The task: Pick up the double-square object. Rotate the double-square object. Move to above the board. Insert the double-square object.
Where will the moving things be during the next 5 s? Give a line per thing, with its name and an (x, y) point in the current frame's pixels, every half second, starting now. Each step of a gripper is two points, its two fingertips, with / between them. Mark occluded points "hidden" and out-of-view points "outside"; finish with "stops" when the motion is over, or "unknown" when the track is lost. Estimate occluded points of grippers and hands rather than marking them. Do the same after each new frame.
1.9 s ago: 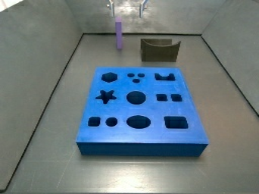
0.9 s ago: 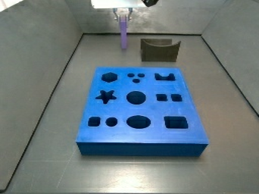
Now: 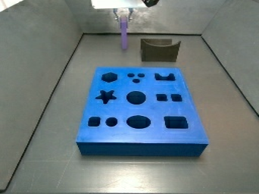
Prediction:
purple double-square peg: (124, 33) (120, 29) (111, 19) (106, 6) (103, 1) (102, 1) (102, 0) (103, 1) (103, 2) (102, 4) (103, 8)
gripper: (130, 28)/(120, 28) (130, 24)/(119, 25) (118, 14)/(107, 14) outside outside outside outside outside outside outside (101, 0)/outside

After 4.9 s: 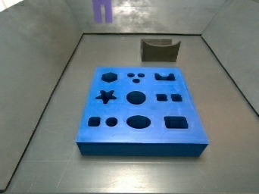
purple double-square peg: (102, 5) (104, 19) (105, 33) (106, 41) stops
gripper: outside (103, 15)/(104, 11) (104, 31)/(105, 26) (105, 41)/(106, 36) (105, 39)/(107, 29) (103, 24)/(105, 15) (108, 23)/(100, 15) (112, 22)/(97, 16) (115, 21)/(94, 17) (117, 19)/(91, 19) (117, 20)/(91, 21)

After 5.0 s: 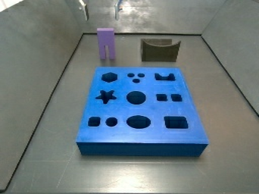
purple double-square peg: (106, 43) (106, 43) (104, 42) (102, 28) (98, 13) (94, 0) hidden hidden hidden hidden hidden
gripper: (117, 20)/(91, 21) (117, 33)/(92, 33) (112, 43)/(98, 43) (108, 26)/(98, 28) (104, 7)/(93, 9) outside outside outside outside outside outside

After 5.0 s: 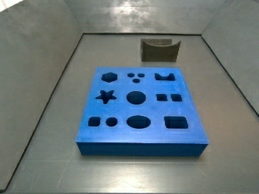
purple double-square peg: hidden hidden hidden (140, 0) (151, 2) (166, 21) (173, 47) (174, 63) (172, 71) (171, 76) (173, 79)
gripper: outside outside outside outside outside (181, 21)/(157, 23) (183, 51)/(162, 54) (184, 64)/(164, 67) (182, 73)/(163, 75) (180, 78)/(161, 80) (184, 79)/(165, 81)

